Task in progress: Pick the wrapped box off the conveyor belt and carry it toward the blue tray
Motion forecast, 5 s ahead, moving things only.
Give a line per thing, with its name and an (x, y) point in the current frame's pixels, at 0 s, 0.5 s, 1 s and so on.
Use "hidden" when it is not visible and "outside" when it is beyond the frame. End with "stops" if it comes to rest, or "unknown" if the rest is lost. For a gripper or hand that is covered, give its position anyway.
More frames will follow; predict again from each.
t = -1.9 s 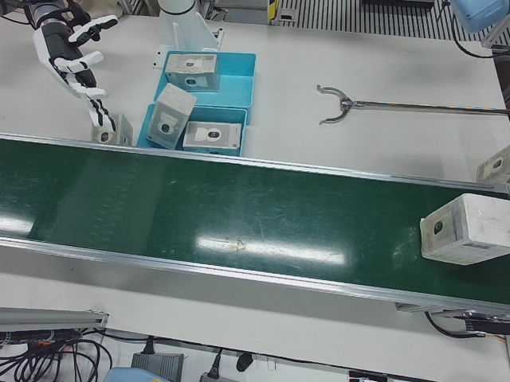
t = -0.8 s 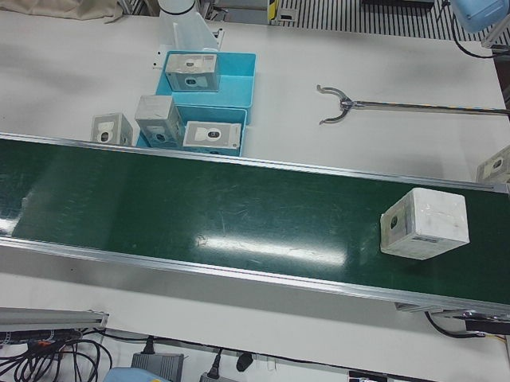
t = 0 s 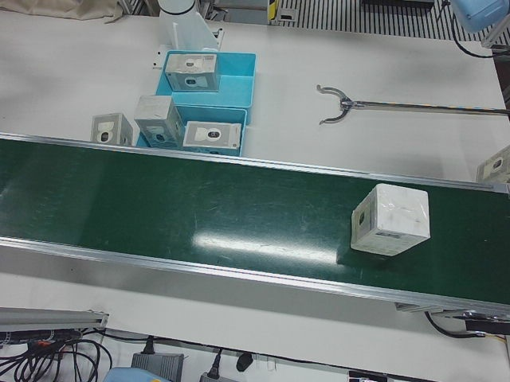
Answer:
wrapped white box: (390, 220) (370, 217) (350, 215) (330, 212) (310, 210) (290, 207) (269, 205) (248, 202) (228, 200) (208, 198) (188, 196)

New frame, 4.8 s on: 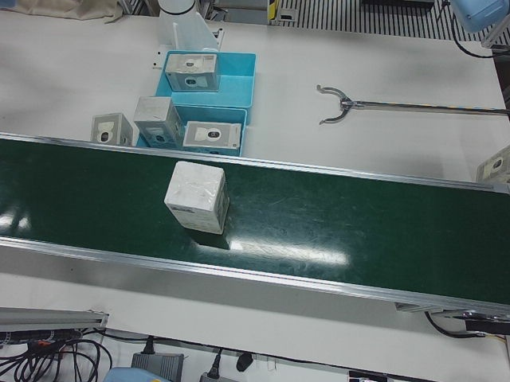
wrapped white box: (197, 197) (179, 195) (161, 193) (143, 191) (125, 189) (107, 187) (90, 184) (72, 182) (54, 180) (39, 178) (24, 176)
wrapped white box: (158, 123) (158, 123) (165, 116) (184, 100) (241, 100) (369, 130) (481, 157) hidden hidden hidden hidden
wrapped white box: (212, 139) (212, 139) (212, 139) (212, 139) (212, 139) (212, 139) (224, 139) (331, 137) (438, 136) (479, 150) (490, 165)
metal reacher tool with green handle: (430, 108) (430, 106) (413, 103) (365, 98) (345, 94) (376, 90) (407, 87) (446, 97) (486, 107) (464, 113) (426, 116)

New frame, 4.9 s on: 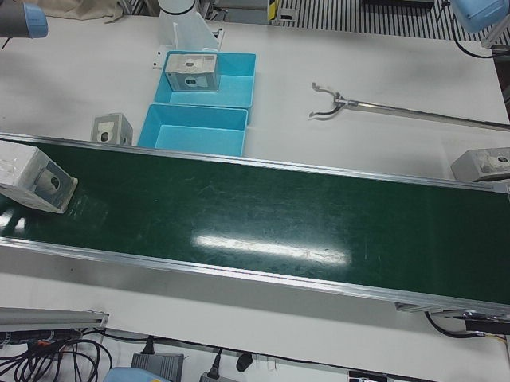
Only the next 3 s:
wrapped white box: (28, 177) (14, 175) (4, 169) (10, 146) (44, 131) (101, 120) (159, 110)
wrapped white box: (488, 166) (497, 164) (505, 163) stops

